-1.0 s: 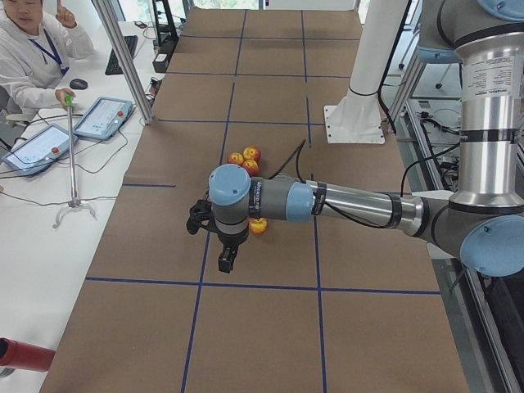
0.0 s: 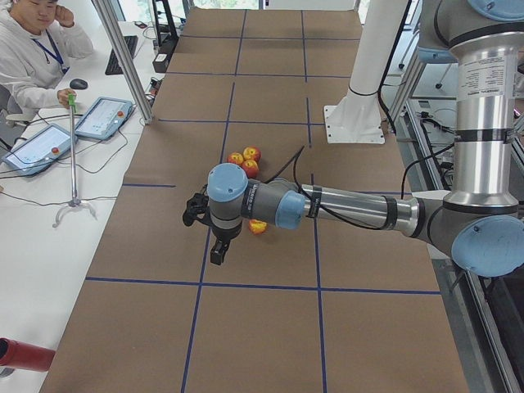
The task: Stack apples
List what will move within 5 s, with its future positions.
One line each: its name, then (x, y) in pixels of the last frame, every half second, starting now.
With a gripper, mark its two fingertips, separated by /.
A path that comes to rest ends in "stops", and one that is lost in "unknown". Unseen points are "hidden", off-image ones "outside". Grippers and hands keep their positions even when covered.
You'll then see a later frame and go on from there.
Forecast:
red-yellow apple: (258, 223) (258, 223) (258, 224) (258, 224) (259, 225) (256, 203) (250, 167) (246, 147) stops
robot gripper: (216, 264)/(219, 259) (231, 238)/(234, 231) (241, 230)/(243, 220) (247, 232)/(249, 221) (254, 234)/(256, 221) (254, 213)/(255, 199) (249, 176)/(250, 164) (245, 156)/(246, 144) (242, 155)/(243, 145) stops

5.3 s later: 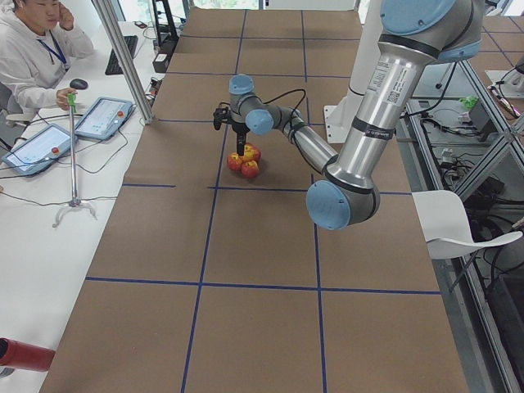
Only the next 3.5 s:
robot gripper: (240, 155)/(242, 143) (225, 182)/(228, 172) (217, 255)/(220, 249) (219, 277)/(222, 272) (224, 286)/(227, 281) (225, 289)/(227, 284) (222, 286)/(224, 281) (219, 283)/(223, 278)

